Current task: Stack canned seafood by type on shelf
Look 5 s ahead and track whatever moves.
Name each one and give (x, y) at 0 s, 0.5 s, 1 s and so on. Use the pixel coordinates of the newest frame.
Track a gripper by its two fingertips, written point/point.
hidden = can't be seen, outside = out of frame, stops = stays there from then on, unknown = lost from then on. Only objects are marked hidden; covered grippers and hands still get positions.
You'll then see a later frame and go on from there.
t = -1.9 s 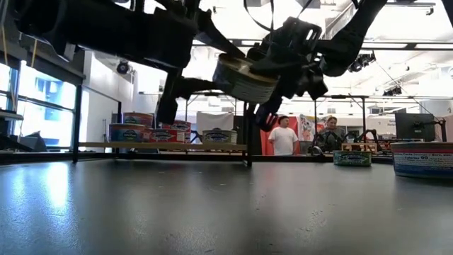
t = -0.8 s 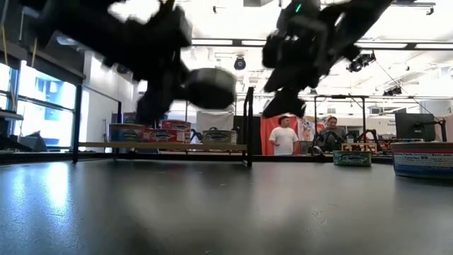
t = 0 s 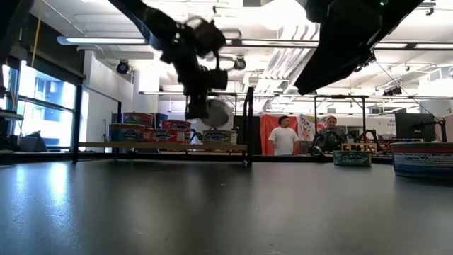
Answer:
green-label tuna can: (215, 113) (219, 118) (222, 122) (222, 124) stops
left gripper: (205, 115)/(211, 106) (206, 122)/(213, 112) (207, 128)/(214, 117) (207, 129)/(212, 118) (207, 129)/(210, 119) (206, 121)/(208, 114) (205, 112)/(207, 110) (206, 114)/(208, 111) (187, 108)/(189, 106) (155, 98)/(157, 95) (144, 91)/(147, 87)
right gripper: (301, 95)/(294, 86) (300, 96)/(292, 86) (299, 96)/(291, 86) (299, 96)/(291, 86) (299, 96)/(290, 86) (320, 99)/(312, 89) (342, 107)/(334, 98) (340, 134)/(335, 129) (366, 145)/(362, 140) (412, 144)/(407, 139) (445, 146)/(440, 141)

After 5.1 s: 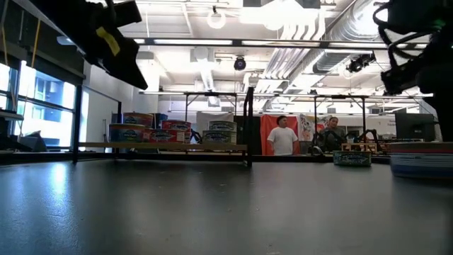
blue and pink salmon can: (425, 161) (246, 160) (177, 158) (135, 156) (93, 154) (100, 148) (107, 143) (113, 137) (120, 154) (123, 154) (125, 154)
left gripper: (145, 90)/(147, 86) (142, 74)/(144, 70) (134, 81)/(137, 77) (125, 94)/(129, 90) (116, 107)/(120, 103) (115, 107)/(119, 103) (115, 107)/(118, 104) (114, 108)/(117, 105) (128, 128)/(131, 124) (129, 142)/(132, 134) (130, 156)/(132, 145)
right gripper: (450, 147)/(445, 142) (290, 102)/(287, 96) (256, 99)/(253, 94) (253, 107)/(250, 102) (251, 115)/(247, 110) (246, 119)/(243, 113) (242, 123)/(238, 115) (237, 127)/(234, 118) stops

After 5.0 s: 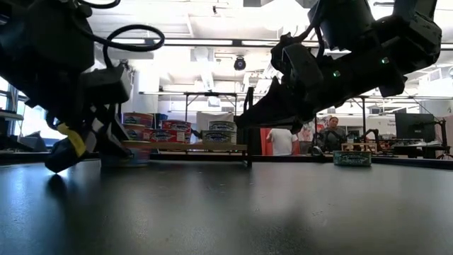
blue and pink salmon can: (125, 154) (131, 152) (132, 145) (132, 146) (130, 149) (128, 154) (130, 154) (130, 154) (129, 153) (127, 148) (142, 136)
left gripper: (130, 156)/(132, 145) (128, 143)/(131, 137) (129, 131)/(133, 126) (130, 132)/(133, 127) (130, 129)/(135, 125) (120, 116)/(125, 112) (113, 113)/(117, 108) (132, 143)/(136, 135) (128, 152)/(134, 141) (126, 136)/(130, 131) (141, 116)/(145, 111)
right gripper: (237, 127)/(234, 118) (237, 126)/(234, 118) (233, 123)/(229, 116) (200, 116)/(199, 107) (143, 137)/(150, 115) (132, 148)/(135, 129) (177, 129)/(175, 123) (232, 103)/(227, 93) (224, 98)/(218, 89) (220, 100)/(214, 89) (201, 108)/(191, 91)

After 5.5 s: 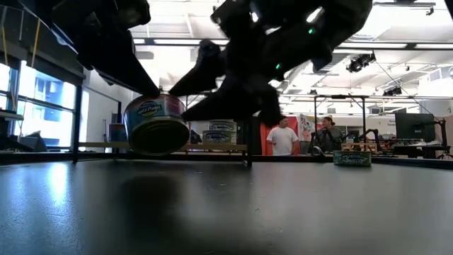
blue and pink salmon can: (156, 125) (153, 126) (150, 127) (150, 127) (136, 121) (129, 104) (127, 102) (129, 112) (128, 116) stops
left gripper: (155, 97)/(160, 92) (147, 91)/(155, 88) (138, 86)/(151, 84) (143, 105)/(153, 94) (138, 111)/(143, 95) (127, 101)/(135, 88) (125, 102)/(132, 89) (127, 112)/(132, 101) (138, 109)/(143, 100) (171, 91)/(177, 84) (202, 77)/(208, 72)
right gripper: (182, 117)/(168, 93) (166, 119)/(164, 102) (150, 121)/(159, 110) (150, 121)/(159, 110) (179, 130)/(175, 123) (230, 150)/(226, 145) (252, 158)/(249, 153) (252, 158)/(249, 153) (252, 158)/(249, 153) outside outside

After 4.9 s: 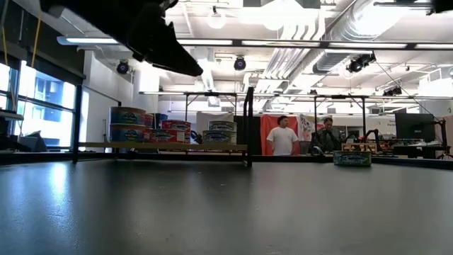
red-label seafood can: hidden hidden (248, 162) (216, 159) (213, 157) (203, 145) (182, 118) (172, 111) (170, 118) (168, 123) (168, 123)
left gripper: (197, 76)/(203, 71) (222, 82)/(226, 76) (226, 73)/(229, 67) (201, 142)/(212, 127) (206, 151)/(213, 140) (202, 144)/(205, 137) (183, 115)/(186, 110) (177, 102)/(180, 98) (180, 99)/(182, 96) (186, 93)/(188, 91) (204, 76)/(209, 72)
right gripper: outside outside (263, 133)/(260, 127) (248, 88)/(245, 81) (255, 91)/(251, 85) (260, 93)/(255, 88) (261, 95)/(256, 89) (275, 106)/(271, 101) (299, 124)/(296, 119) (323, 141)/(320, 137) (350, 152)/(345, 147)

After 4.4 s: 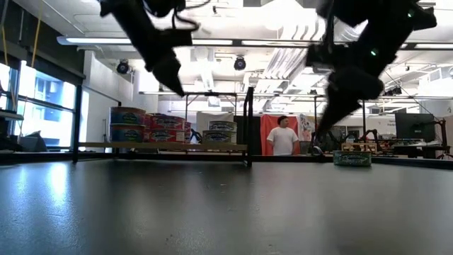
green-label tuna can: (352, 159) (350, 159) (331, 160) (289, 161) (234, 160) (222, 159) (221, 158) (221, 150) (224, 125) (225, 118) (219, 123)
left gripper: (182, 96)/(184, 94) (200, 80)/(205, 76) (215, 76)/(220, 71) (214, 67)/(218, 62) (194, 98)/(199, 93) (204, 133)/(211, 122) (213, 147)/(218, 137) (218, 150)/(223, 143) (222, 125)/(227, 120) (225, 113)/(229, 110) (221, 112)/(225, 109)
right gripper: (318, 139)/(315, 135) (345, 149)/(340, 145) (332, 153)/(327, 148) (292, 152)/(287, 148) (225, 108)/(221, 103) (264, 93)/(260, 88) (278, 94)/(275, 89) (280, 96)/(276, 90) stops

